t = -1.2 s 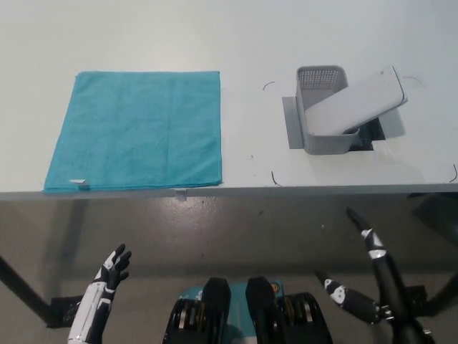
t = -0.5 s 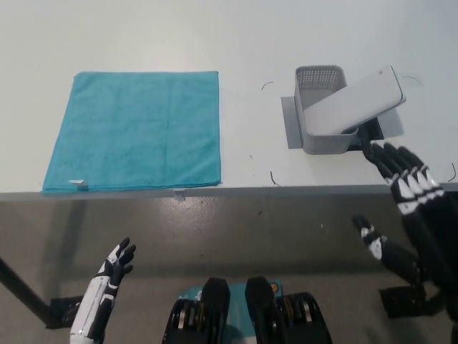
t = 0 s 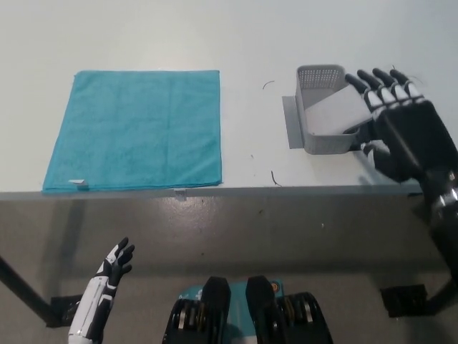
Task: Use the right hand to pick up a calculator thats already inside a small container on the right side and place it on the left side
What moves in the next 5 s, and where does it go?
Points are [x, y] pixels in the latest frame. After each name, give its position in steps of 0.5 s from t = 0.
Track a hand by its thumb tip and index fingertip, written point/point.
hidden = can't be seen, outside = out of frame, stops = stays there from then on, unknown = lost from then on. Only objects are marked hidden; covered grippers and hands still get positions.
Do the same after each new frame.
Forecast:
white calculator: [355, 103] [355, 103] [355, 103] [356, 101] [359, 92] [344, 49] [332, 17] hidden [145, 23] [118, 43] [138, 78]
left robot hand: [118, 261]/[127, 239] [118, 260]/[127, 238] [117, 266]/[126, 244] [117, 269]/[127, 246] [117, 269]/[127, 247] [117, 268]/[127, 246] [117, 268]/[127, 246] [118, 269]/[128, 247] [119, 273]/[130, 251] [122, 273]/[133, 252] [127, 270]/[139, 248]
right robot hand: [361, 145]/[347, 77] [370, 131]/[355, 77] [366, 126]/[351, 85] [362, 118]/[350, 86] [360, 110]/[362, 82] [343, 65]/[347, 38] [309, 19]/[313, 3] [240, 15]/[244, 4] [162, 39]/[163, 11] [134, 52]/[130, 24] [147, 84]/[144, 56]

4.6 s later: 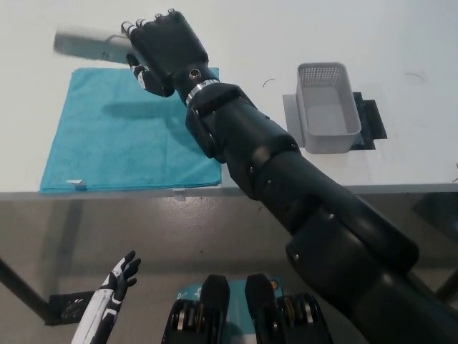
white calculator: [114, 48] [144, 85] [166, 113] [171, 122] [168, 133] [160, 153] stops
left robot hand: [123, 273]/[134, 252] [128, 269]/[140, 248] [132, 267]/[145, 245] [134, 268]/[146, 246] [135, 268]/[148, 247] [136, 270]/[149, 248] [137, 274]/[150, 254] [138, 283]/[151, 262] [139, 303]/[152, 282] [139, 312]/[152, 292] [138, 315]/[151, 295]
right robot hand: [130, 55]/[125, 27] [152, 91]/[149, 63] [169, 118]/[168, 91] [170, 119]/[175, 82] [160, 103]/[174, 35] outside outside [173, 21]/[243, 0] [244, 97]/[302, 18] [302, 237]/[376, 131] [308, 313]/[364, 234]

